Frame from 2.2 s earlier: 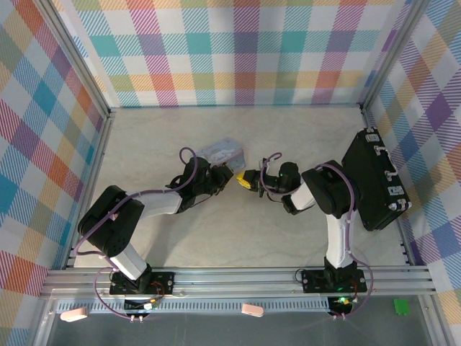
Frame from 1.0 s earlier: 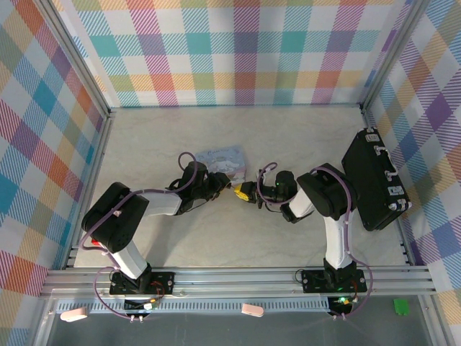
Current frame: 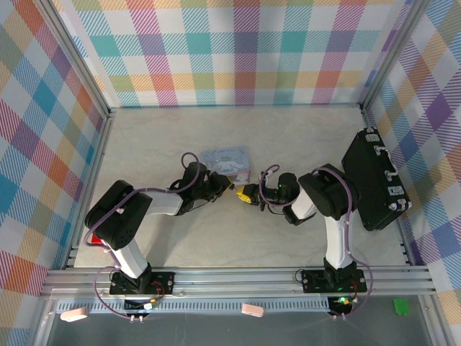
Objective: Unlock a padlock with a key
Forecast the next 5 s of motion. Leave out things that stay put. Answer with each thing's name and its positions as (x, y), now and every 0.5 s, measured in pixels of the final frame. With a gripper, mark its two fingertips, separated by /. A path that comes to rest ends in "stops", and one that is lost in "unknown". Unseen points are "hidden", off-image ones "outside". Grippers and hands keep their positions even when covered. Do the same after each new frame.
light blue cartoon tin box: (225, 167) (226, 166) (227, 165) (227, 162) (225, 159) (226, 157) (227, 156) (228, 155) (229, 155) (230, 154) (233, 152)
small black padlock: (231, 187) (233, 186) (232, 184) (233, 181) (233, 175) (234, 173) (234, 171) (236, 170) (237, 171) (238, 168) (241, 166)
small silver key: (236, 190) (238, 191) (237, 188) (239, 183) (238, 177) (239, 175) (240, 173) (241, 173) (242, 173) (243, 171) (245, 169)
robot's left gripper: (230, 180)/(231, 179) (231, 181)/(232, 180) (232, 179)/(233, 177) (233, 176)/(234, 175) (233, 170)/(234, 168) (235, 166)/(236, 164) (236, 164)/(237, 163) (237, 166)/(238, 164) (239, 166)/(240, 164) (240, 163)/(241, 161) (244, 161)/(245, 160)
robot's right gripper: (239, 188)/(239, 188) (241, 187)/(241, 187) (241, 183)/(241, 183) (242, 180)/(242, 181) (241, 174)/(241, 174) (243, 169)/(243, 169) (243, 168)/(243, 168) (243, 169)/(243, 169) (244, 169)/(244, 169) (244, 168)/(244, 168) (247, 166)/(247, 166)

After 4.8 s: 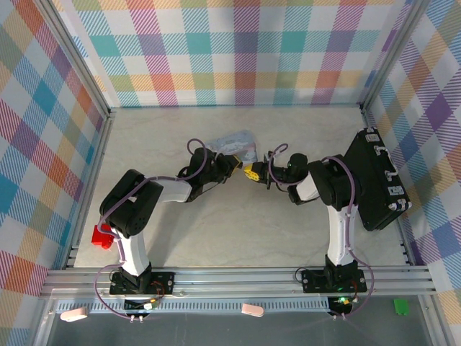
small black padlock: (240, 166) (243, 167) (246, 171) (245, 173) (245, 176) (243, 174) (241, 172) (241, 171) (241, 171) (241, 173) (237, 179)
small silver key: (243, 169) (246, 169) (249, 173) (249, 174) (250, 174) (248, 172) (247, 170) (246, 170) (245, 171) (244, 173) (240, 182)
robot's left gripper: (242, 160)/(243, 159) (245, 162)/(246, 160) (247, 166)/(248, 165) (245, 170)/(246, 169) (247, 173)/(248, 172) (243, 169)/(244, 168) (240, 167)/(241, 165) (240, 166)/(241, 164) (242, 166)/(242, 165) (241, 168)/(242, 166) (235, 174)/(236, 173)
robot's right gripper: (245, 165)/(245, 166) (248, 166)/(248, 166) (251, 170)/(251, 170) (252, 172)/(252, 172) (253, 171)/(253, 171) (250, 167)/(250, 167) (250, 163)/(250, 164) (252, 166)/(252, 166) (249, 166)/(249, 166) (246, 166)/(247, 170) (250, 173)/(258, 175)

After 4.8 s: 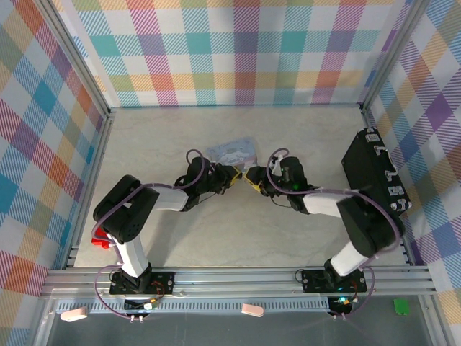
light blue cartoon tin box: (233, 158) (230, 167) (230, 169) (229, 170) stops
small black padlock: (240, 175) (232, 185) (230, 189) (229, 190) (228, 190) (227, 191) (226, 193) stops
small silver key: (243, 177) (235, 189) (233, 193) (231, 195) (230, 196) (230, 198) (229, 201) (229, 205) stops
robot's left gripper: (238, 170)/(239, 169) (230, 178)/(232, 177) (228, 184)/(229, 183) (227, 185)/(229, 184) (227, 185)/(229, 184) (225, 187)/(229, 184) (222, 189)/(229, 184) (220, 188)/(228, 181) (215, 188)/(223, 182) (202, 179)/(216, 173) (201, 167)/(215, 164)
robot's right gripper: (247, 171)/(253, 177) (242, 199)/(251, 190) (237, 199)/(244, 189) (232, 192)/(237, 185) (235, 191)/(237, 188) (232, 192)/(232, 192) (232, 197)/(232, 197) (230, 202)/(230, 202) (231, 203)/(231, 203) (233, 199)/(237, 198) (234, 191)/(243, 188)

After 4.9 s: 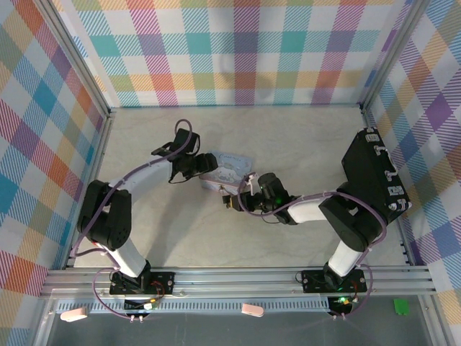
small black padlock: (225, 197) (227, 194) (228, 191) (228, 189) (228, 189) hidden (226, 192) (228, 191) (230, 191) (234, 188) (238, 188)
small silver key: (228, 205) (227, 202) (225, 198) (225, 196) (224, 197) (219, 194) (221, 198) (222, 199) (225, 198) (229, 193) (233, 192)
robot's left gripper: (199, 166)/(214, 163) (209, 172)/(223, 169) stops
robot's right gripper: (233, 196)/(241, 193) (240, 177)/(250, 176) (234, 187)/(242, 187) (230, 188)/(239, 188) (229, 189)/(237, 188) (226, 185)/(229, 185) (229, 187)/(231, 188) (232, 188)/(233, 188) (234, 186)/(235, 187) (238, 184)/(239, 184) (244, 183)/(245, 183)

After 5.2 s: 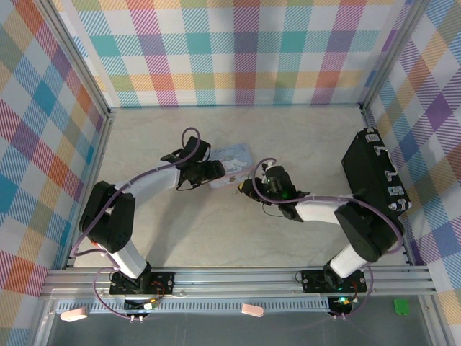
small black padlock: (240, 188) (256, 192) (268, 205) (272, 217) (274, 225) stops
small silver key: (235, 192) (254, 199) (267, 216) (271, 227) (274, 235) stops
robot's left gripper: (206, 175)/(222, 170) (181, 182)/(200, 179) (163, 186)/(185, 183) (160, 190)/(182, 187) (161, 190)/(182, 187) (159, 189)/(181, 186) (142, 182)/(167, 176) (138, 171)/(164, 166) (141, 174)/(167, 173) (141, 169)/(166, 167) (142, 169)/(167, 167)
robot's right gripper: (245, 182)/(246, 183) (259, 187)/(260, 187) (272, 205)/(274, 204) (277, 219)/(278, 218) (277, 225)/(281, 224) (277, 224)/(284, 223) (279, 177)/(295, 172) (286, 147)/(314, 142) (299, 162)/(326, 158) (311, 167)/(338, 166) (310, 166)/(335, 166)

